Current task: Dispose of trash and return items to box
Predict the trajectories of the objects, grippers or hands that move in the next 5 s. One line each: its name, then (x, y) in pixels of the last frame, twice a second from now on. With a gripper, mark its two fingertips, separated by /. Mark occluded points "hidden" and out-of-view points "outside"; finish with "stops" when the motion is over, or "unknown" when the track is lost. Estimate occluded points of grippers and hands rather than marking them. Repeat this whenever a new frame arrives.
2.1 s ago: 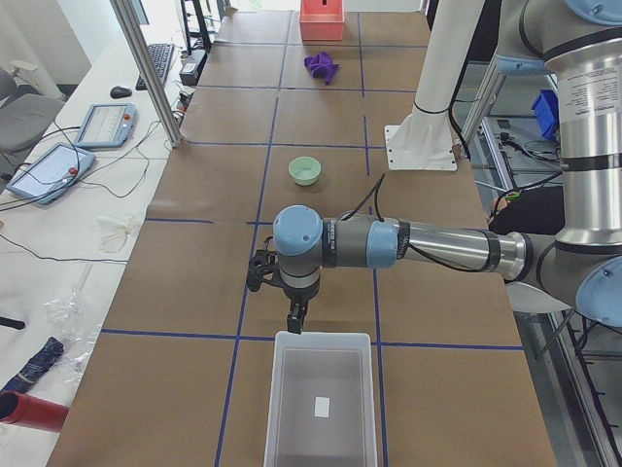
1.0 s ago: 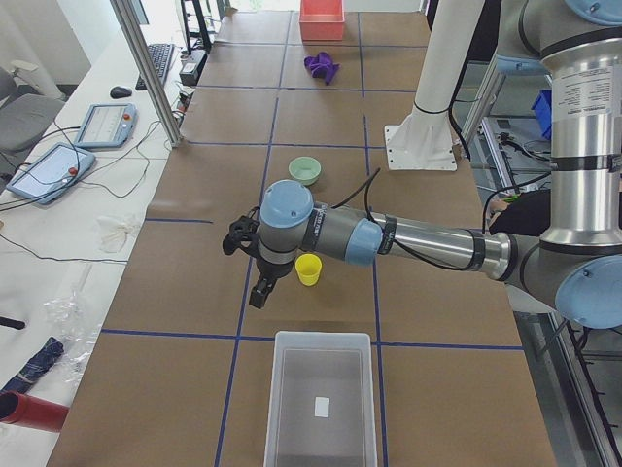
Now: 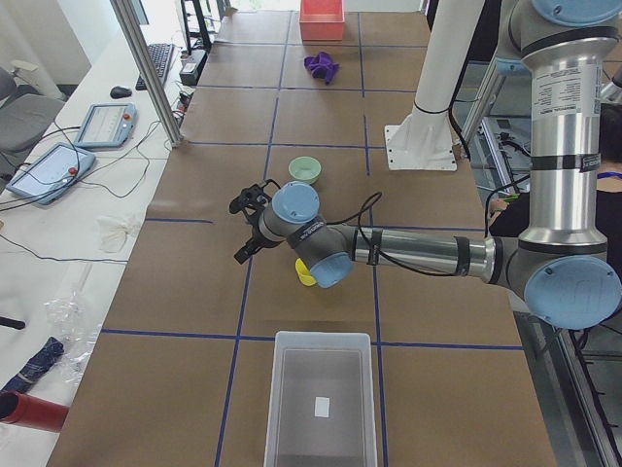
yellow cup: (308, 270) (308, 270) (308, 269) (307, 267) (306, 266) (307, 275) (306, 295) (302, 340) hidden hidden hidden
robot's left gripper: (243, 257)/(267, 237) (266, 275)/(282, 253) (283, 282)/(291, 267) (292, 282)/(300, 268) (298, 270)/(299, 269) (304, 262)/(305, 261) (292, 296)/(293, 295) (288, 344)/(289, 343) (288, 376)/(289, 376) (298, 365)/(299, 364) (297, 359)/(298, 358)

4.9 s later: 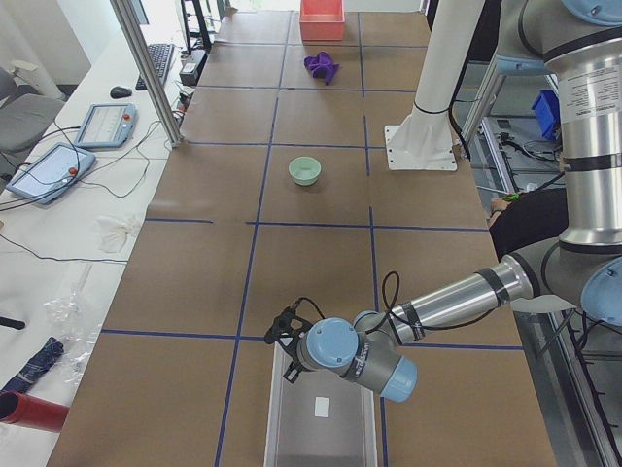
purple cloth: (322, 67) (322, 67) (322, 67) (322, 67) (322, 67) (322, 67) (321, 63) (320, 59) (319, 40) (318, 19) (318, 9)
robot's left gripper: (297, 360)/(298, 359) (295, 360)/(301, 352) (273, 347)/(295, 324) (256, 310)/(280, 286) (246, 298)/(271, 275) (242, 294)/(268, 271) (241, 292)/(267, 270) (241, 291)/(267, 268) (241, 289)/(266, 266) (240, 288)/(266, 265) (239, 286)/(264, 262)
robot's right gripper: (312, 1)/outside (311, 1)/outside (310, 1)/outside (308, 15)/(304, 8) (314, 52)/(313, 44) (324, 71)/(324, 62) (328, 72)/(328, 70) (321, 56)/(321, 56) (318, 13)/(318, 13) outside outside

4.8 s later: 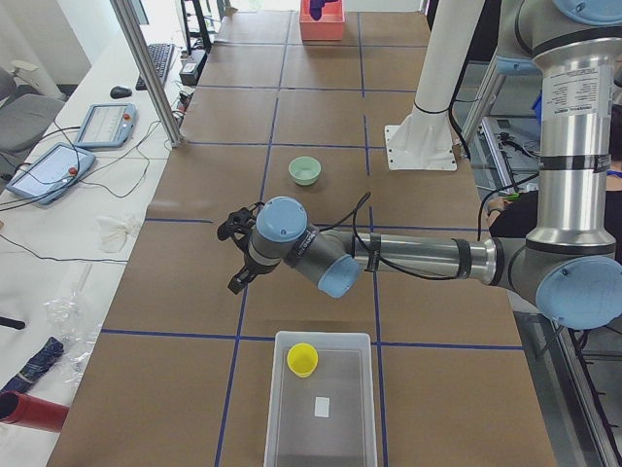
light green bowl: (304, 170) hidden hidden hidden (304, 170) (304, 170) (304, 170) (304, 168) (299, 161) (290, 215) (281, 269)
purple cloth: (317, 7) (318, 11) (320, 16) stops
robot's left gripper: (239, 287)/(264, 264) (237, 284)/(262, 260) (236, 265)/(258, 241) (260, 217)/(271, 194) (289, 188)/(291, 175) (304, 178)/(302, 167) (305, 186)/(303, 175) (308, 183)/(308, 182) (299, 170)/(299, 169) (269, 167)/(269, 166) (243, 231)/(244, 231)

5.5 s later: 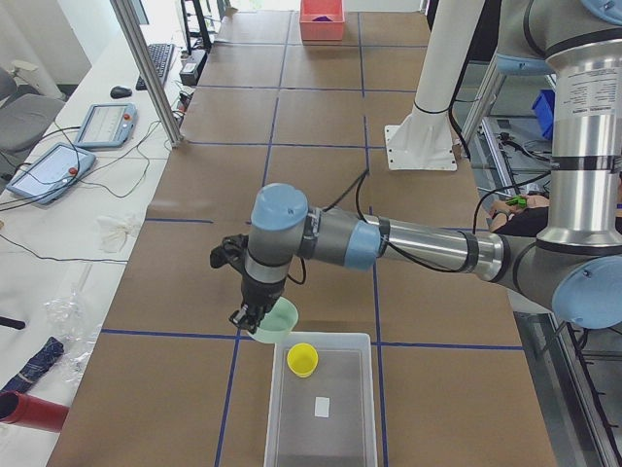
light green bowl: (272, 320) (291, 356) (310, 393) (324, 419) stops
robot's left gripper: (251, 330)/(252, 329) (289, 391)/(290, 390) (316, 410)/(317, 408) (302, 413)/(321, 387) (279, 339)/(296, 308) (286, 323)/(298, 290) (305, 343)/(312, 308) (306, 345)/(313, 310) (300, 338)/(308, 303) stops
robot's right gripper: outside outside outside outside outside outside (312, 4)/outside (315, 4)/outside (315, 6)/outside (317, 10)/(316, 3) (319, 15)/(317, 8)

